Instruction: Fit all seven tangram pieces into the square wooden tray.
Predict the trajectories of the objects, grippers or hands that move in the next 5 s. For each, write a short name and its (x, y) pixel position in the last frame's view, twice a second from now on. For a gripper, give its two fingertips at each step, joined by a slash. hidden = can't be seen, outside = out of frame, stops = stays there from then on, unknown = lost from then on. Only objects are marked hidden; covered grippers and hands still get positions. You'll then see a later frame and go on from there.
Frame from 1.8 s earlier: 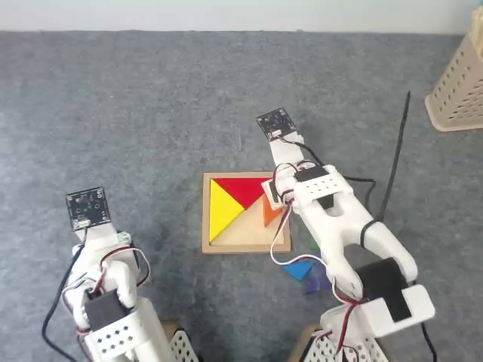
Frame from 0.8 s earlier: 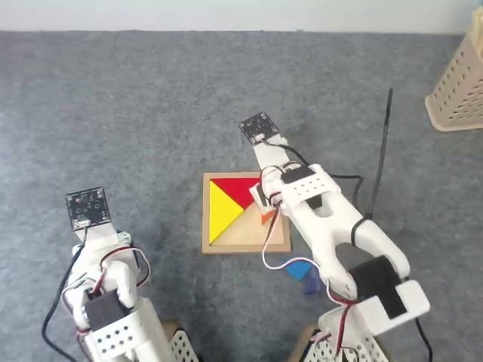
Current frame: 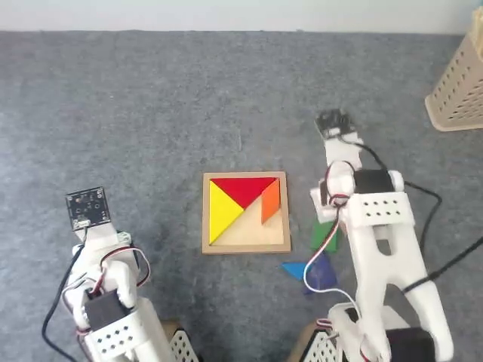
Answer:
small brown triangle: (343, 226) (343, 226) (343, 226) (342, 225) (341, 224) (334, 220) (304, 217) (274, 214) (256, 212) hidden hidden
right gripper: (328, 211)/(344, 209) (332, 216)/(350, 215) (334, 220)/(352, 220) (333, 220)/(350, 221) (333, 219)/(349, 220) (327, 215)/(342, 216) (296, 213)/(311, 212) (265, 210)/(281, 208) (247, 210)/(263, 206) (249, 212)/(265, 206) (273, 219)/(291, 213)

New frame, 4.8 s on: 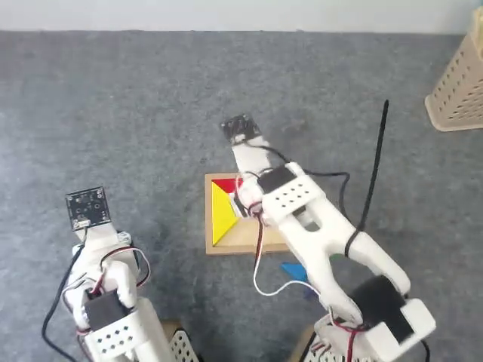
green square: hidden (322, 239) (322, 239) (322, 239) (321, 240) hidden hidden hidden hidden hidden (251, 228)
right gripper: (250, 213)/(266, 207) (309, 228)/(327, 222) (315, 234)/(338, 228) (312, 235)/(337, 232) (307, 241)/(334, 238) (307, 241)/(331, 238) (290, 241)/(311, 234) (269, 243)/(287, 229) (247, 238)/(264, 222) (242, 236)/(260, 220) (253, 232)/(272, 216)

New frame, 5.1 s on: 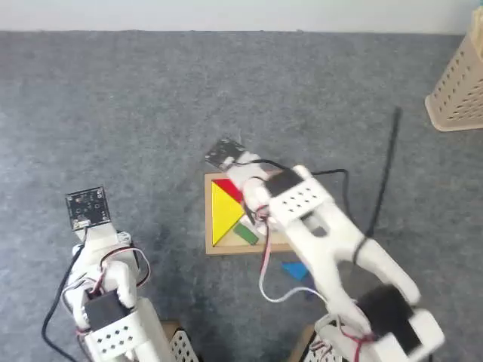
purple triangle: (321, 278) (321, 278) hidden hidden (310, 245) (309, 248) (309, 248) (311, 243) hidden hidden (283, 219)
right gripper: (256, 231)/(275, 215) (308, 268)/(328, 253) (322, 288)/(330, 264) (321, 270)/(331, 250) (318, 241)/(335, 225) (300, 251)/(320, 238) (299, 252)/(317, 239) (303, 245)/(318, 234) (306, 233)/(323, 226) (292, 227)/(309, 220) (279, 221)/(295, 214)

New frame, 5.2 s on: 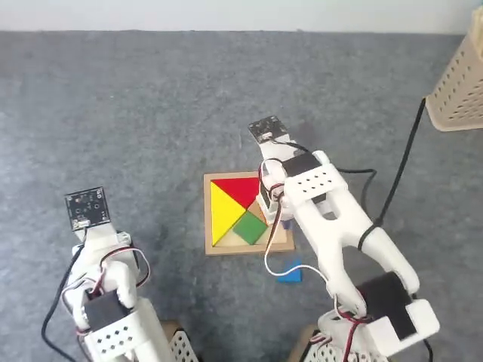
purple triangle: (283, 219) (277, 226) (270, 233) (271, 234) (274, 234) stops
right gripper: (273, 219)/(290, 211) (263, 219)/(281, 211) (261, 219)/(277, 211) (270, 217)/(285, 210) (279, 232)/(292, 222) (284, 259)/(295, 244) (290, 286)/(297, 266) (292, 286)/(294, 267) (295, 286)/(290, 267) (290, 286)/(291, 268) (284, 284)/(292, 267)

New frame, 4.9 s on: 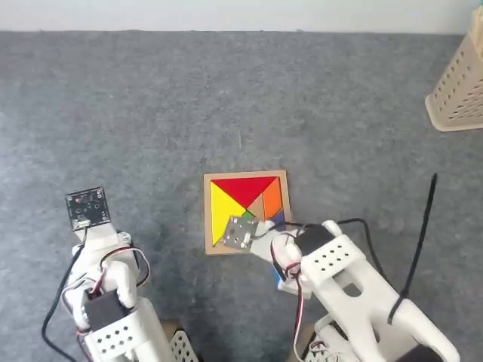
small blue triangle: (284, 277) (282, 278) hidden hidden hidden (273, 266) (272, 267) hidden hidden hidden hidden
right gripper: (285, 287)/(293, 269) (280, 275)/(291, 259) (277, 279)/(286, 264) (274, 283)/(281, 269) (266, 275)/(273, 260) (254, 253)/(263, 237) (263, 271)/(272, 256) (263, 273)/(270, 260) (259, 277)/(265, 264) (254, 281)/(260, 268) (258, 282)/(263, 269)

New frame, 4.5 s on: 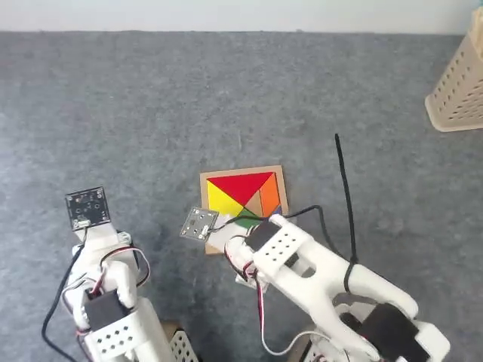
small blue triangle: hidden hidden hidden hidden (280, 275) hidden hidden hidden hidden (264, 294) hidden
right gripper: (254, 281)/(260, 268) (258, 282)/(263, 269) (261, 283)/(267, 270) (264, 278)/(270, 264) (266, 270)/(273, 254) (269, 285)/(274, 268) (272, 302)/(275, 285) (268, 289)/(273, 275) (253, 259)/(257, 246) (244, 251)/(248, 237) (257, 293)/(259, 275)

